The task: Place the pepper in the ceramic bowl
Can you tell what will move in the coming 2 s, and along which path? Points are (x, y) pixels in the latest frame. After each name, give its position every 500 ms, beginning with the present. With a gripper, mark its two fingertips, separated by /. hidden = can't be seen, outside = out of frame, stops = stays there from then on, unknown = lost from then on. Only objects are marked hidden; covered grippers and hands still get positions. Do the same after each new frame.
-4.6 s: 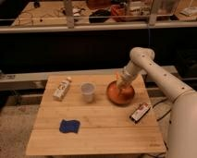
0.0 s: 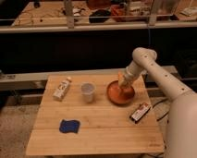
orange pepper: (122, 81) (122, 81) (123, 81) (123, 82) (123, 85)
robot's right gripper: (122, 87)/(120, 87) (122, 87)/(120, 87) (124, 87)/(118, 87) (129, 88)/(114, 86) (128, 87)/(113, 85)

